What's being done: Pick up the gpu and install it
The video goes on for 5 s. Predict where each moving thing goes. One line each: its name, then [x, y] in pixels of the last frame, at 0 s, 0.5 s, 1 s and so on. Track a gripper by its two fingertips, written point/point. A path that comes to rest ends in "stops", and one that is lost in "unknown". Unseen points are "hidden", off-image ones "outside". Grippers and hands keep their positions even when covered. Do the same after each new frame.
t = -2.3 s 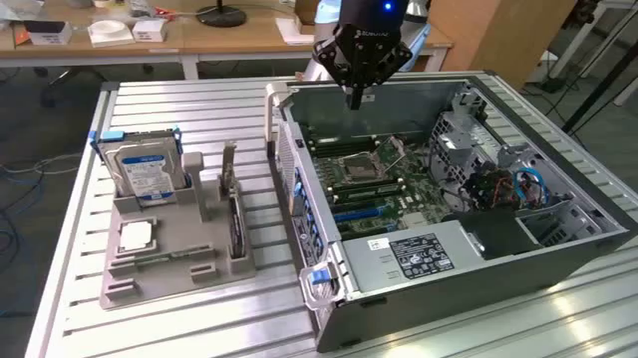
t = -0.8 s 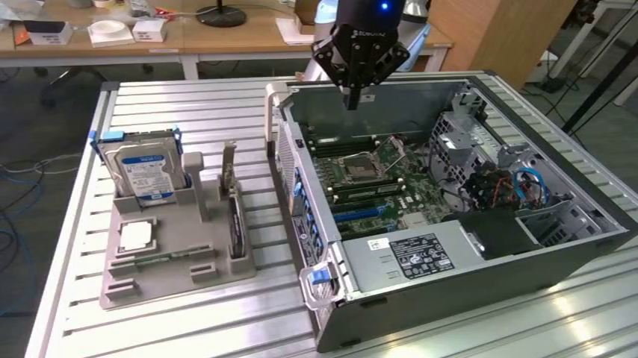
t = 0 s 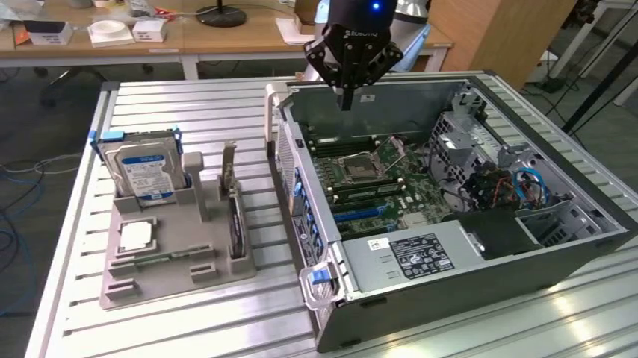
gripper: [342, 107]/[342, 107] [338, 108]/[338, 108] [334, 108]/[333, 108] [328, 109]/[327, 109] [320, 109]/[319, 109] [308, 110]/[308, 110] [296, 111]/[296, 111] [288, 112]/[288, 112] [278, 113]/[278, 113] [267, 114]/[267, 114] [257, 115]/[256, 115]

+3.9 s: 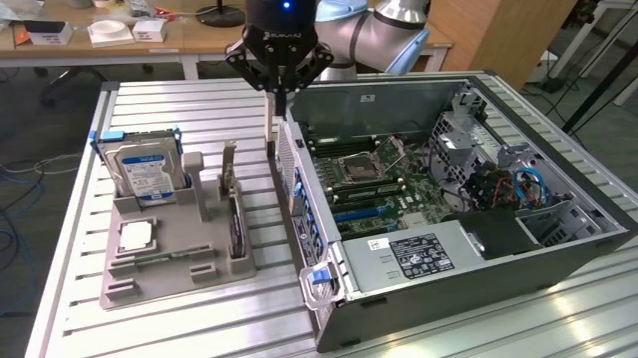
gripper: [280, 113]/[280, 113] [270, 114]/[269, 114] [259, 115]/[258, 115] [250, 116]/[249, 116] [242, 116]/[241, 116] [234, 117]/[234, 117] [231, 117]/[231, 117] [231, 117]/[231, 117] [231, 117]/[231, 117] [237, 117]/[225, 117] [243, 116]/[218, 117]

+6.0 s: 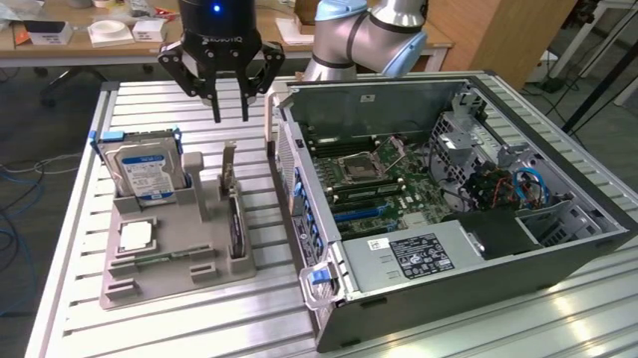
gripper: [243, 119]/[219, 120] [244, 122]/[219, 123] [244, 126]/[219, 127] [244, 129]/[220, 130] [244, 132]/[220, 133] [244, 135]/[221, 136] [245, 138]/[221, 139] [245, 141]/[221, 142] [245, 144]/[222, 145] stops

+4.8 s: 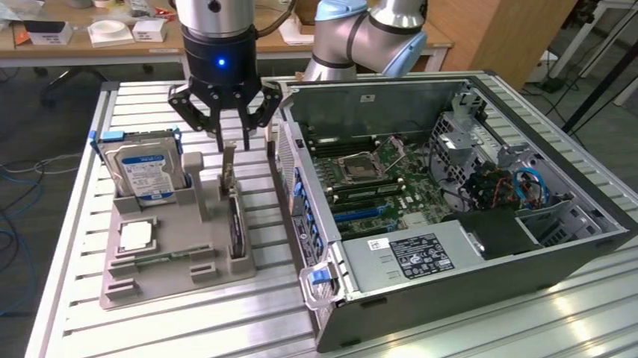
gripper: [245, 148]/[222, 149] [245, 150]/[222, 151] [245, 152]/[223, 154] [245, 154]/[223, 156] [245, 158]/[223, 159] [245, 160]/[222, 161] [245, 162]/[223, 163] [245, 164]/[223, 166] [245, 166]/[223, 168] stops

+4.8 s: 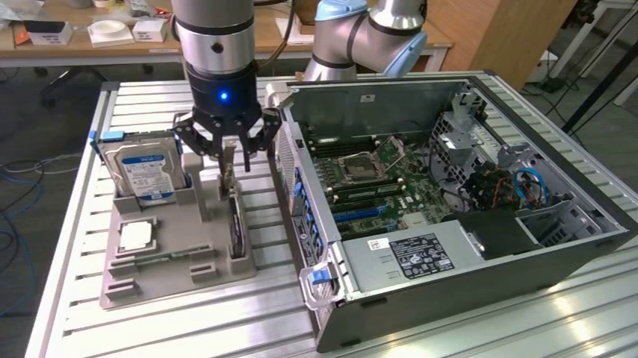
gripper: [246, 169]/[224, 171] [246, 172]/[224, 174] [246, 175]/[225, 177] [247, 179]/[225, 180] [247, 183]/[226, 184] [248, 187]/[226, 189] [249, 192]/[227, 194] [249, 196]/[227, 198] [250, 200]/[228, 202] [250, 203]/[228, 205] [249, 205]/[228, 207]

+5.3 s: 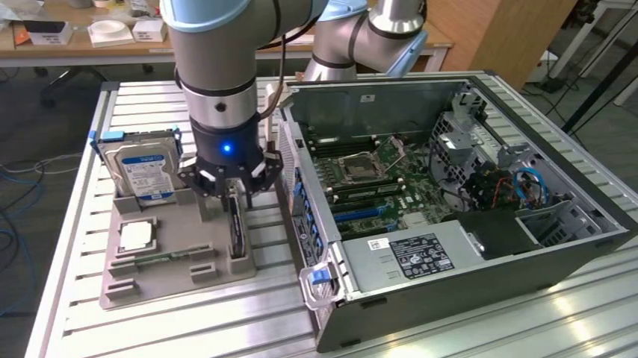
gripper: [248, 206]/[227, 208] [247, 209]/[226, 211] [247, 211]/[226, 214] [246, 214]/[225, 216] [246, 214]/[225, 217] [246, 216]/[225, 218] [246, 216]/[225, 218] [244, 216]/[228, 218] stops

